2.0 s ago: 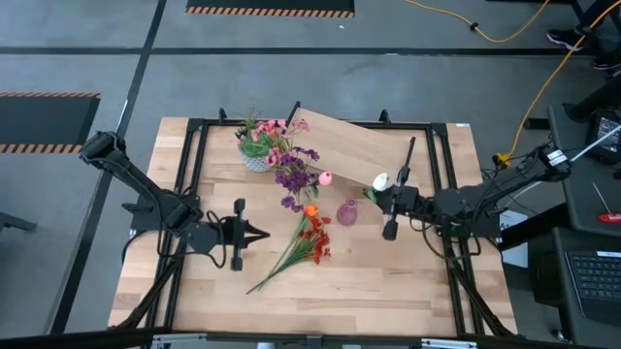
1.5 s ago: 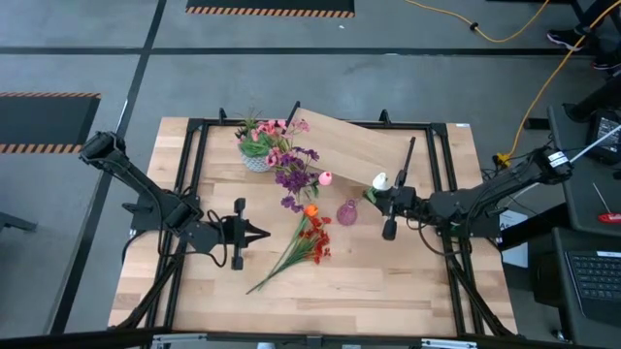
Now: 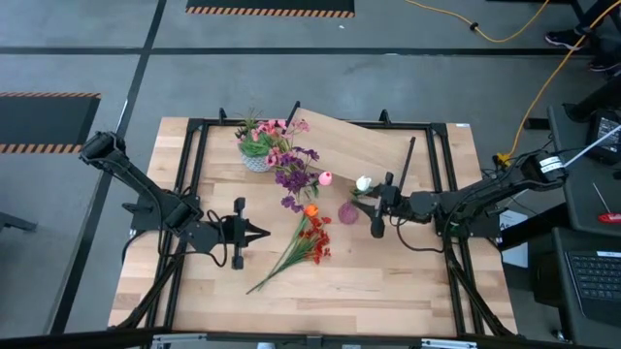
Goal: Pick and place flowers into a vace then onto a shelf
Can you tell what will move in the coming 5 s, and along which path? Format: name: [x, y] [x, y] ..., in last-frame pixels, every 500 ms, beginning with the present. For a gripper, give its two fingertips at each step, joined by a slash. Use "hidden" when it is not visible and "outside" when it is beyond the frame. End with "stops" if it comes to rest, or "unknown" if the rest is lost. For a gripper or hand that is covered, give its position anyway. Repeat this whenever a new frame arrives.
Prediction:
robot's left gripper: [270, 233]/[270, 234] [270, 236]/[270, 236] [270, 238]/[270, 238] [268, 246]/[268, 246] [271, 259]/[271, 259] [274, 266]/[274, 266] [281, 256]/[282, 258] [278, 243]/[281, 251] [278, 246]/[281, 255] [281, 245]/[284, 254] [284, 245]/[287, 255]
robot's right gripper: [352, 202]/[355, 191] [346, 207]/[350, 194] [353, 208]/[357, 195] [373, 211]/[379, 201] [365, 247]/[366, 243] [353, 260]/[353, 259] stops

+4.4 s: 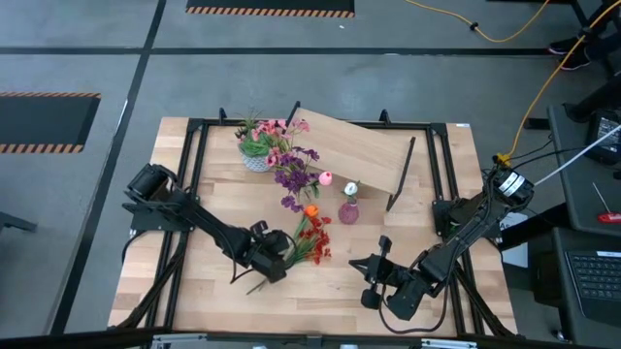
orange tulip: [298, 233] [298, 233] [298, 233] [303, 238] [301, 238] [299, 245] [303, 249] [308, 246] [311, 249] [315, 248] [319, 246]
red flower bunch: [298, 252] [298, 252] [298, 252] [302, 268] [305, 279] stops
robot's left gripper: [280, 245]/[283, 255] [284, 245]/[287, 255] [282, 248]/[285, 257] [281, 254]/[281, 255] [275, 250]/[275, 250] [271, 253]/[271, 253] [273, 258]/[273, 258] [285, 253]/[285, 253] [291, 249]/[291, 249] [299, 251]/[299, 252] [303, 247]/[303, 247]
robot's right gripper: [350, 264]/[350, 262] [350, 264]/[350, 262] [350, 264]/[350, 263] [350, 264]/[350, 263] [350, 264]/[350, 263] [350, 264]/[350, 263] [347, 266]/[348, 265] [328, 262]/[328, 261] [312, 263]/[313, 251] [305, 260]/[306, 243] [302, 256]/[302, 238]

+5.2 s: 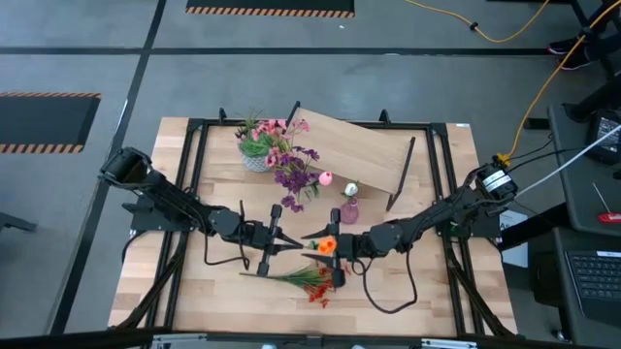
orange tulip: [320, 245] [320, 244] [324, 238] [342, 224] [361, 212] [378, 200] [374, 192] [370, 188] stops
robot's left gripper: [303, 247]/[303, 247] [302, 249]/[302, 249] [298, 244]/[296, 252] [275, 228]/[273, 236] [263, 218]/[263, 218] stops
robot's right gripper: [302, 254]/[302, 238] [302, 247]/[302, 246] [307, 246]/[307, 246] [331, 226]/[331, 226] [351, 218]/[351, 218] [366, 205]/[366, 205] [363, 197]/[363, 196] [361, 197]/[361, 197] [357, 194]/[357, 194] stops

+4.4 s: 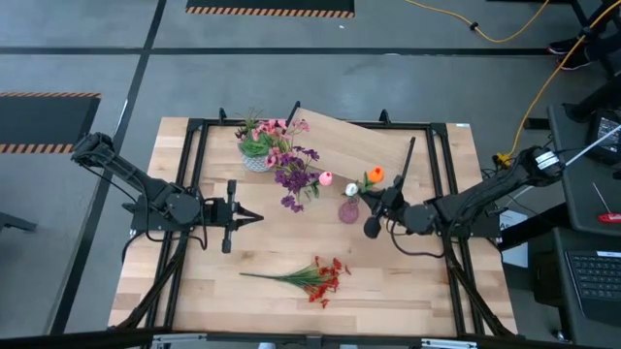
robot's left gripper: [264, 218]/[264, 218] [264, 218]/[264, 218] [263, 218]/[263, 218] [263, 218]/[263, 218] [263, 218]/[263, 218] [263, 219]/[263, 219] [262, 222]/[262, 224] [270, 247]/[268, 253] [269, 269]/[267, 274] [269, 273]/[267, 283] [274, 269]/[272, 280]
robot's right gripper: [358, 192]/[358, 192] [353, 192]/[353, 192] [352, 195]/[355, 190] [350, 200]/[356, 189] [355, 201]/[361, 192] [363, 218]/[369, 209] [360, 244]/[361, 244] [351, 261]/[351, 260] [339, 274]/[339, 274] stops

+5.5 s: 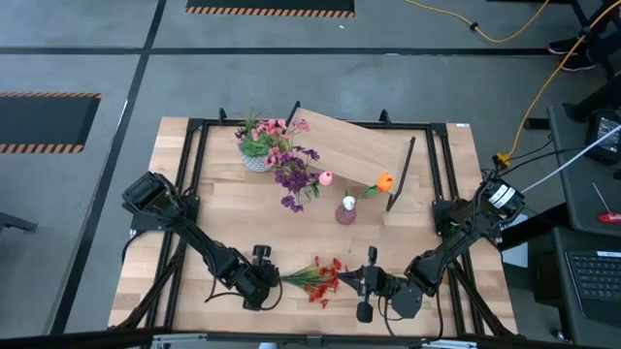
red flower bunch: [305, 279] [302, 277] [299, 275] [295, 267] [294, 255] [297, 249] [302, 247] [307, 245] [309, 243] [312, 245] [315, 247]
robot's left gripper: [273, 272]/[272, 283] [269, 281]/[269, 281] [258, 269]/[258, 269] [254, 259]/[254, 260] [258, 252]/[258, 252] [275, 246]/[275, 246] [288, 243]/[288, 243] [290, 247]/[290, 247] [293, 246]/[293, 246] [308, 247]/[308, 247] [307, 247]/[307, 248]
robot's right gripper: [337, 277]/[337, 276] [337, 277]/[337, 276] [337, 277]/[337, 276] [337, 277]/[337, 276] [338, 274]/[338, 273] [322, 265]/[322, 264] [312, 256]/[312, 255] [308, 257]/[308, 247] [305, 254]/[306, 236] stops

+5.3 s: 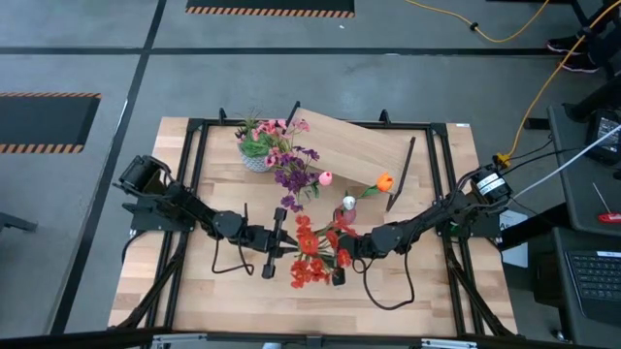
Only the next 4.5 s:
red flower bunch: [317, 249] [319, 245] [321, 239] [330, 240] [339, 241] [360, 239] [369, 222] [375, 208] [381, 203] [378, 198]
robot's left gripper: [306, 249]/[306, 250] [307, 248]/[307, 248] [308, 246]/[308, 246] [305, 243]/[305, 251] [287, 254]/[286, 261] [281, 245]/[281, 245] stops
robot's right gripper: [304, 252]/[305, 235] [306, 254]/[306, 242] [306, 248]/[306, 247] [307, 252]/[307, 252] [320, 249]/[320, 249] [345, 244]/[345, 244] [348, 223]/[348, 223] [358, 218]/[358, 218] [358, 206]/[358, 206] [358, 199]/[358, 199]

